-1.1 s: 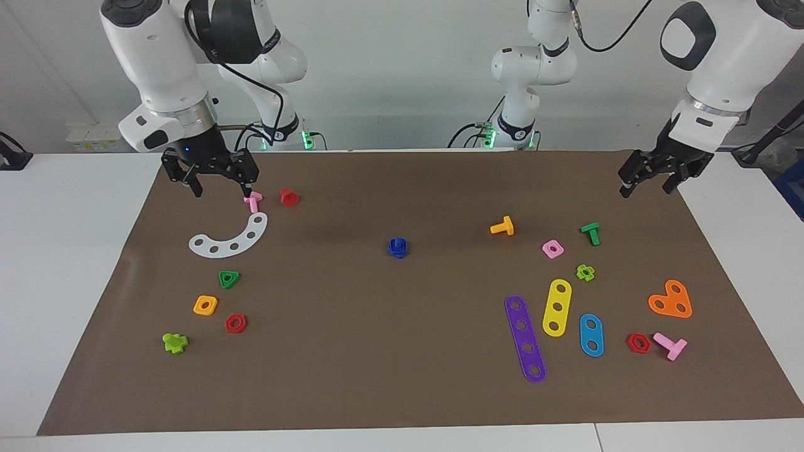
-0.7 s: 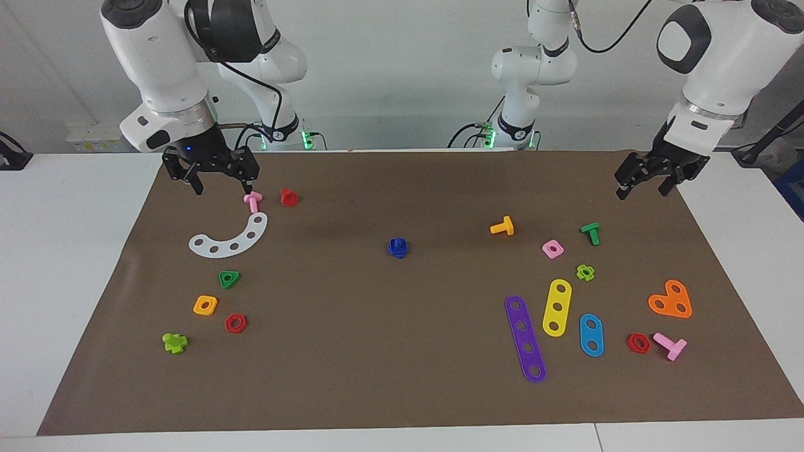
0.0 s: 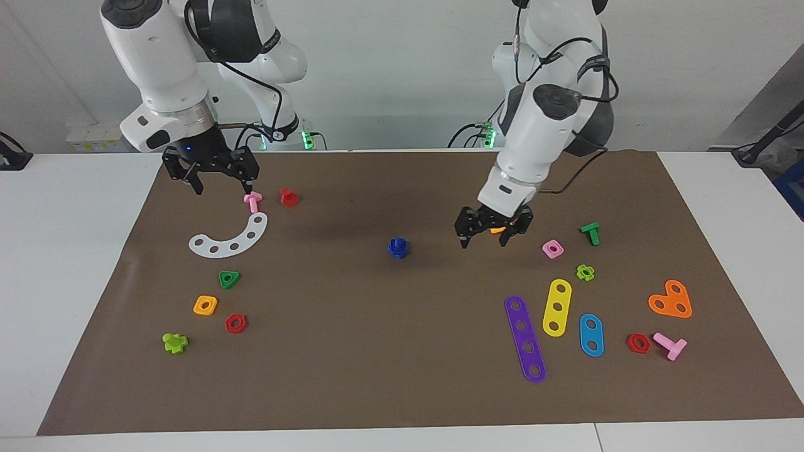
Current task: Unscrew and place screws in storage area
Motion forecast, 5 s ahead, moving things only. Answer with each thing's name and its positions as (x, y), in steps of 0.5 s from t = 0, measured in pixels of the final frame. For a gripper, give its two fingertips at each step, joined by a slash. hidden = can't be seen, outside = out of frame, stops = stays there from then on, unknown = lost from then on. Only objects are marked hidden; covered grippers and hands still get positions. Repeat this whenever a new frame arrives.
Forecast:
blue square nut: (398, 246) (398, 246) (398, 246) (396, 244) (412, 249) (468, 265) (525, 268) (518, 269) stops
blue triangle-head screw: (397, 251) (397, 251) (397, 251) (396, 249) (397, 250) (397, 251) (397, 251) (397, 251) (397, 251) (386, 256) (356, 267)
robot's left gripper: (468, 245)/(503, 243) (388, 254)/(421, 255) (384, 250)/(414, 253) (386, 244)/(402, 246) (390, 242)/(406, 244) (467, 269)/(485, 267) (518, 263)/(534, 262) (510, 264)/(541, 263) (593, 245)/(627, 241) (627, 198)/(660, 192) (628, 189)/(665, 185)
robot's right gripper: (202, 191)/(247, 191) (202, 191)/(247, 191) (202, 191)/(247, 191) (202, 191)/(247, 191) (202, 191)/(247, 191) (214, 194)/(258, 192) (299, 219)/(338, 217) (368, 243)/(402, 241) (388, 248)/(414, 247) (393, 250)/(404, 250) (375, 253)/(382, 252)

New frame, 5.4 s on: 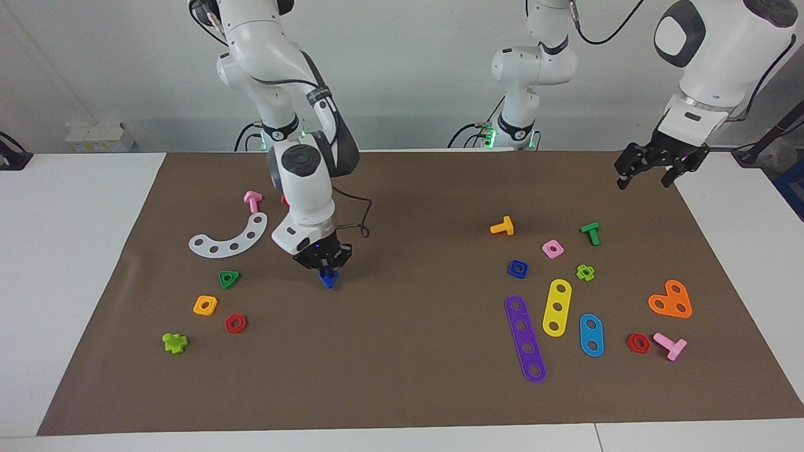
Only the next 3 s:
blue triangle-head screw: (329, 277) (290, 291) (274, 295) stops
robot's left gripper: (625, 185)/(666, 183) (620, 166)/(664, 164) (614, 168)/(658, 167) (617, 171)/(660, 169) stops
robot's right gripper: (322, 276)/(330, 276) (277, 291)/(285, 291) (261, 292)/(280, 293) (232, 263)/(272, 266) (211, 217)/(256, 220) (205, 188)/(252, 190) (204, 182)/(251, 182)

